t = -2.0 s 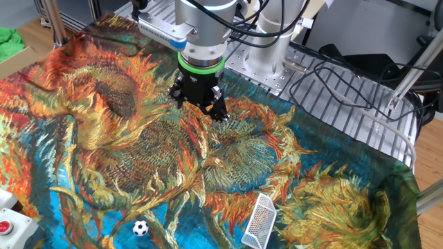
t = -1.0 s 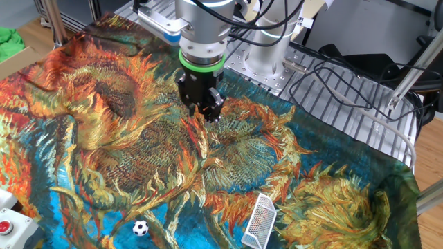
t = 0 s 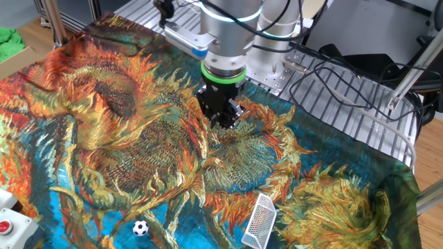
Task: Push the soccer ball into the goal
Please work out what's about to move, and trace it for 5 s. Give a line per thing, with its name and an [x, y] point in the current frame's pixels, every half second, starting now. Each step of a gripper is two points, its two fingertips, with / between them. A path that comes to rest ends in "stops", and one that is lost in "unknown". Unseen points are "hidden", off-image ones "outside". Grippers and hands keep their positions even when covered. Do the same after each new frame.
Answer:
gripper: [221, 130]/[215, 126] [219, 128]/[218, 128] [218, 129]/[218, 129] [204, 138]/[204, 138] [187, 155]/[187, 155] [168, 170]/[168, 170] [157, 175]/[157, 175] stops

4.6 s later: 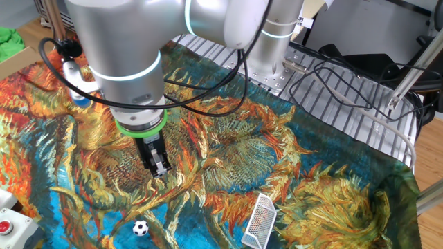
gripper: [157, 175]/[157, 175] [158, 175]/[158, 175] [158, 176]/[158, 176] [152, 203]/[152, 203] [138, 225]/[138, 225] [129, 239]/[129, 239] [127, 243]/[127, 243] [126, 247]/[126, 247] [123, 247]/[123, 247] [124, 242]/[124, 242] [131, 238]/[131, 238]

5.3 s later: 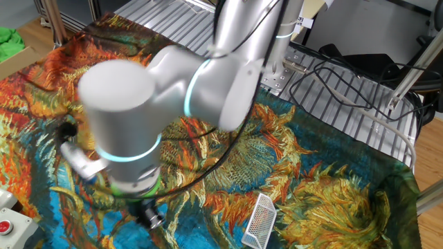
small black-and-white soccer ball: [156, 218] [179, 203] [194, 189] [200, 185] [203, 183] [207, 181] stops
gripper: [145, 225]/[145, 225] [161, 215]/[161, 215] [173, 206]/[173, 206] [176, 197]/[176, 197] [183, 185]/[183, 185] [190, 178]/[190, 178] [191, 178]/[191, 178] [191, 178]/[191, 178] [190, 178]/[190, 178] [183, 175]/[183, 175] [183, 172]/[183, 172]

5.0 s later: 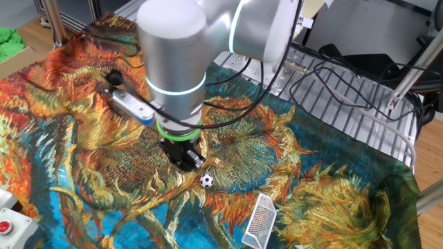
gripper: [183, 172]/[183, 172] [186, 172]/[186, 172] [186, 172]/[186, 172] [186, 172]/[186, 172] [186, 172]/[186, 172] [185, 172]/[185, 172] [187, 172]/[187, 172] [192, 174]/[192, 174] [194, 177]/[194, 177] [196, 177]/[196, 177] [202, 177]/[202, 177]

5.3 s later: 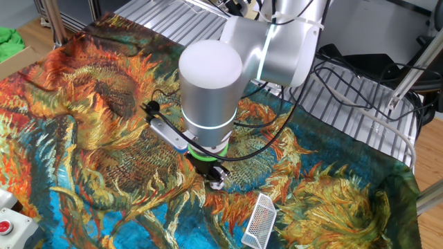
small black-and-white soccer ball: [217, 183] [224, 184] [226, 189] [229, 194] [231, 198] [231, 198] [231, 198] [230, 200] [229, 202] [227, 205] [226, 205]
gripper: [206, 179]/[206, 179] [212, 179]/[212, 179] [219, 182]/[219, 182] [221, 187]/[221, 187] [221, 187]/[221, 187] [221, 187]/[221, 187] [220, 187]/[220, 187] [221, 187]/[221, 187] [229, 188]/[229, 188] [239, 197]/[239, 197] [237, 191]/[237, 191]

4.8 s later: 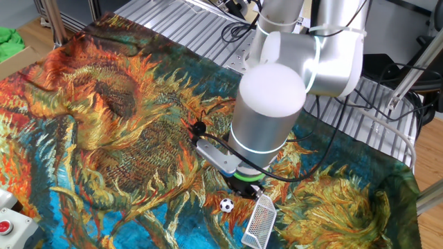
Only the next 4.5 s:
small black-and-white soccer ball: [226, 205] [226, 205] [226, 205] [226, 205] [229, 207] [241, 214] [254, 221] [261, 225] stops
gripper: [238, 193]/[238, 193] [229, 188]/[229, 188] [210, 191]/[210, 191] [207, 194]/[207, 194] [224, 200]/[224, 200] [235, 203]/[235, 203] [230, 204]/[230, 204] [216, 200]/[216, 200] [202, 189]/[202, 189] [195, 190]/[195, 190]

